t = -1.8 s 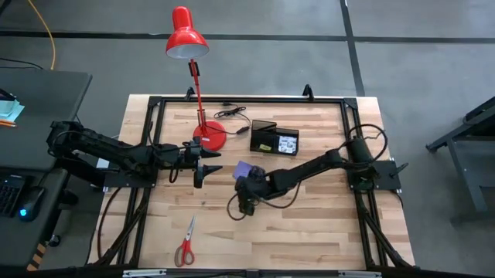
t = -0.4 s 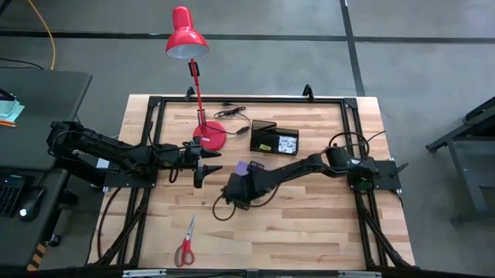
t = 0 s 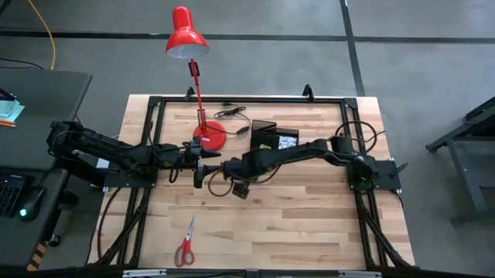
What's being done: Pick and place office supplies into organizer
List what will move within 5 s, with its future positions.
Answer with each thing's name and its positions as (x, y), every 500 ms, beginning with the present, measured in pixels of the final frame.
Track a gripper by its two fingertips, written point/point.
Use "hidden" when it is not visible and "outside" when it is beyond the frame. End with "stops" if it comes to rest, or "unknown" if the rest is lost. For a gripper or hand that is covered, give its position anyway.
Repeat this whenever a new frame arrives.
robot's right gripper: (242, 187)/(251, 170) (237, 199)/(245, 182) (242, 182)/(252, 165) (241, 184)/(251, 167) (240, 178)/(250, 161) (241, 176)/(250, 161) (240, 180)/(248, 163) (243, 180)/(249, 163) (243, 178)/(250, 161) (245, 180)/(252, 164) (246, 180)/(251, 168)

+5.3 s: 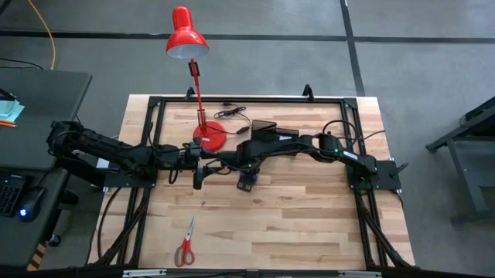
purple sticky note pad: (248, 170) hidden hidden hidden (287, 141) (284, 140) (283, 141) (283, 144) hidden (284, 144) (284, 144)
robot's right gripper: (250, 182)/(253, 172) (253, 182)/(256, 174) (265, 184)/(269, 175) (286, 168)/(292, 161) (291, 147)/(294, 140) (288, 146)/(290, 139) (286, 146)/(289, 133) (287, 150)/(291, 134) (278, 180)/(281, 163) (279, 183)/(290, 169) (294, 192)/(303, 179)

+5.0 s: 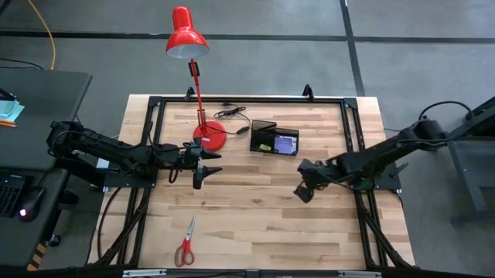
robot's left gripper: (221, 158)/(222, 169) (221, 158)/(222, 169) (221, 158)/(222, 169) (221, 158)/(222, 169) (221, 158)/(222, 169) (218, 162)/(219, 173) (208, 171)/(210, 183) (202, 182)/(205, 193) (201, 193)/(203, 204) stops
robot's right gripper: (294, 192)/(303, 179) (300, 192)/(303, 177) (303, 190)/(299, 173) (301, 183)/(298, 165) stops

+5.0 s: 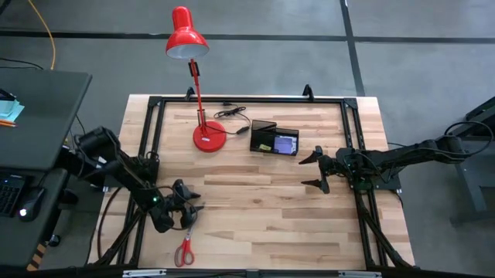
small blue paper clip: (203, 203) (203, 203) (204, 201) (205, 198) (209, 194) (215, 187) (229, 173) (243, 162) (249, 151) (251, 145) (249, 141)
robot's left gripper: (200, 196)/(203, 206) (200, 196)/(203, 206) (202, 198)/(203, 203) (205, 196)/(205, 198) (206, 196)/(206, 196) (213, 187)/(213, 187) (227, 175)/(227, 175) (243, 162)/(243, 162) (248, 151)/(248, 152) (246, 145)/(246, 146) (244, 142)/(244, 143)

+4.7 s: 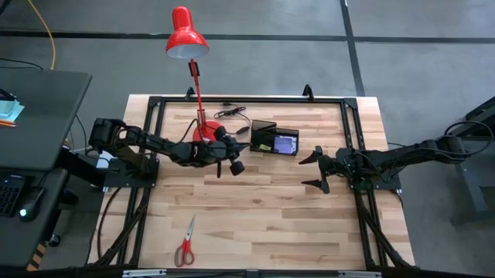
robot's left gripper: (246, 145)/(246, 146) (245, 138)/(245, 138) (255, 140)/(255, 140) (257, 140)/(257, 140) (257, 141)/(257, 141) (256, 138)/(257, 140) (253, 139)/(255, 143) (244, 154)/(247, 159) (231, 175)/(235, 180) (214, 211)/(217, 215) (201, 218)/(205, 222)

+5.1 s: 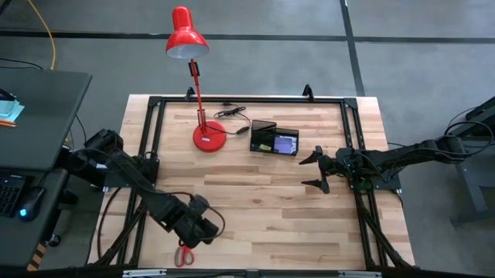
robot's left gripper: (203, 222)/(208, 226) (206, 234)/(210, 238) (197, 246)/(202, 247) (192, 249)/(198, 249) (189, 255)/(195, 255) (178, 255)/(185, 255) (176, 254)/(183, 254) (179, 253)/(185, 253) (180, 260)/(186, 259) (183, 257)/(189, 257) (177, 260)/(183, 260)

